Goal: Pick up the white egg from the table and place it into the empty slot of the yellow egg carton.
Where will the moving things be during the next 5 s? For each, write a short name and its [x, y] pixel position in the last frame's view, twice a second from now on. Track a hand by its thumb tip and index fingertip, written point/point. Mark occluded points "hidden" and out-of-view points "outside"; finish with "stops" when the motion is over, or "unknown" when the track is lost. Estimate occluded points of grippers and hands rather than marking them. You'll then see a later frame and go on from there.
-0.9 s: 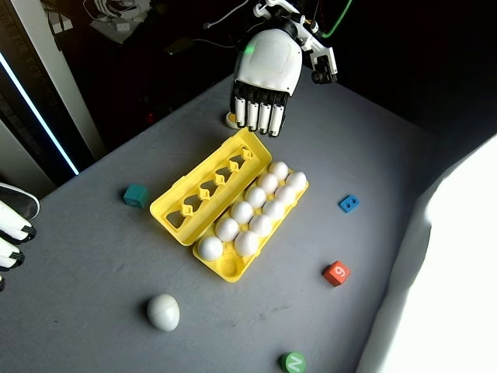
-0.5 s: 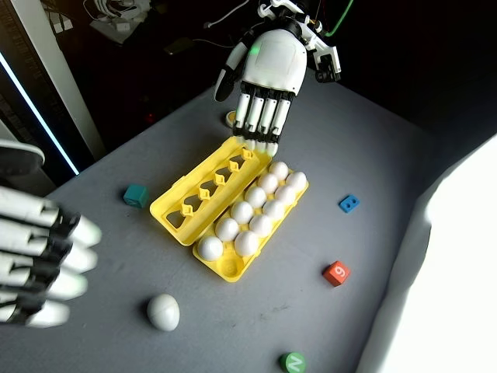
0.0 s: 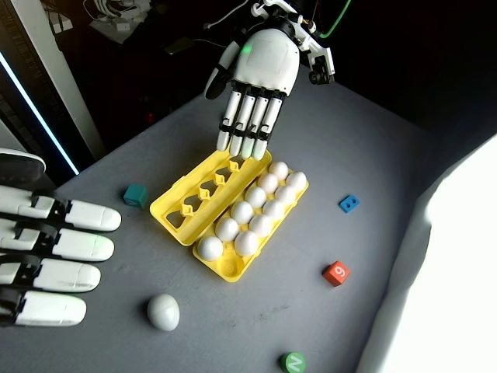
left robot hand: [41, 168]/[118, 220] [55, 195]/[141, 257] [103, 256]/[162, 295] [130, 294]/[185, 315] [144, 308]/[197, 318] [152, 309]/[204, 310] [153, 310]/[198, 309] [152, 310]/[190, 311] [152, 311]/[182, 312] [163, 307]/[194, 309] [196, 287]/[228, 288]
right robot hand: [209, 96]/[221, 148] [203, 96]/[212, 148] stops

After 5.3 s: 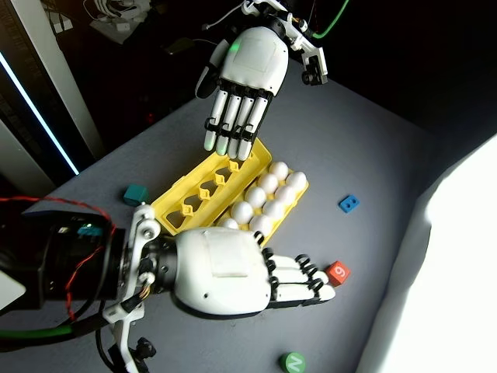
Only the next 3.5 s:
left robot hand: [231, 260]/[263, 260] [237, 245]/[268, 245] [226, 256]/[256, 254] [219, 257]/[279, 257] [211, 257]/[276, 264] [203, 257]/[264, 272] [145, 227]/[186, 274] [79, 233]/[79, 264]
right robot hand: [200, 96]/[208, 148] [200, 96]/[208, 148] [200, 96]/[208, 148] [200, 96]/[208, 148] [200, 96]/[208, 149] [200, 96]/[209, 149] [213, 103]/[222, 137] [228, 100]/[232, 116]

